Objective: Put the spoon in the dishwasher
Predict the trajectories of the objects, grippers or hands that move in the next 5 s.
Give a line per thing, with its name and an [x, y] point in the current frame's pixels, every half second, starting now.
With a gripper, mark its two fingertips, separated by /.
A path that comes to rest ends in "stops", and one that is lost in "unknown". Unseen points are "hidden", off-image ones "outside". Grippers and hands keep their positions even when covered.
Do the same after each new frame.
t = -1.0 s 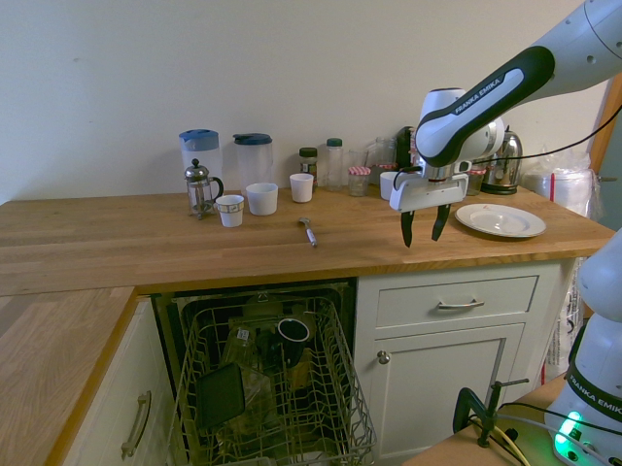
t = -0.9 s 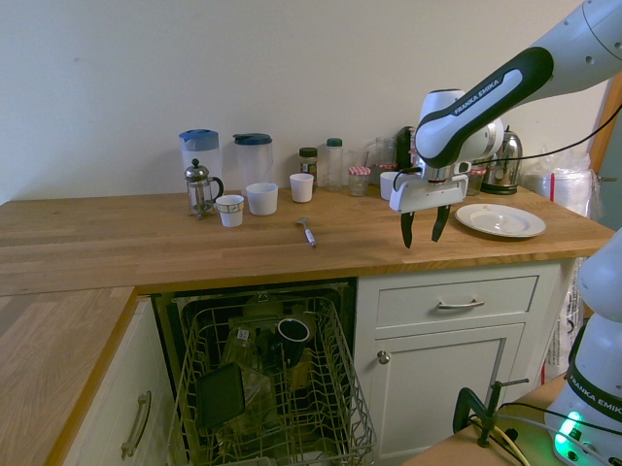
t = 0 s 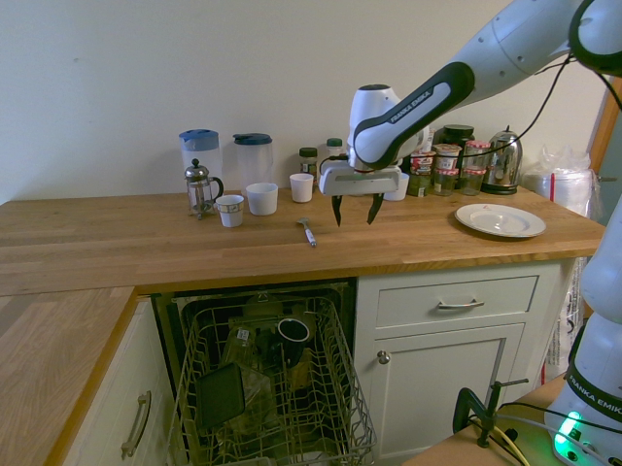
metal spoon with white handle: [308, 232] [308, 232] [308, 232] [308, 232] [310, 232] [314, 230] [318, 227] [320, 229] [318, 238] [323, 262] [326, 309]
gripper: [354, 221]/[326, 223] [320, 221]/[293, 222] [312, 227]/[286, 229] [312, 228]/[285, 230] [310, 227]/[293, 228] [305, 227]/[296, 227] [303, 225]/[302, 225] [314, 214]/[314, 214] [308, 231]/[308, 231] [312, 252]/[312, 252] [313, 303]/[313, 303]

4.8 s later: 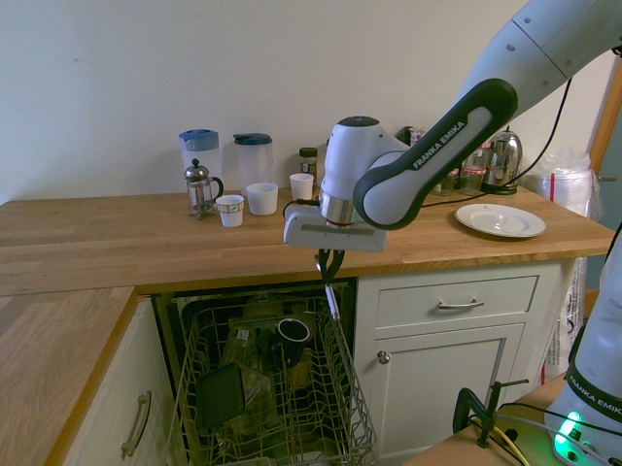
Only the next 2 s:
metal spoon with white handle: [328, 289] [325, 339] [328, 380] [325, 392] [324, 402]
gripper: [316, 283]/[316, 283] [316, 335]/[316, 335] [315, 369]/[315, 369] [313, 381]/[313, 381] [309, 383]/[309, 383]

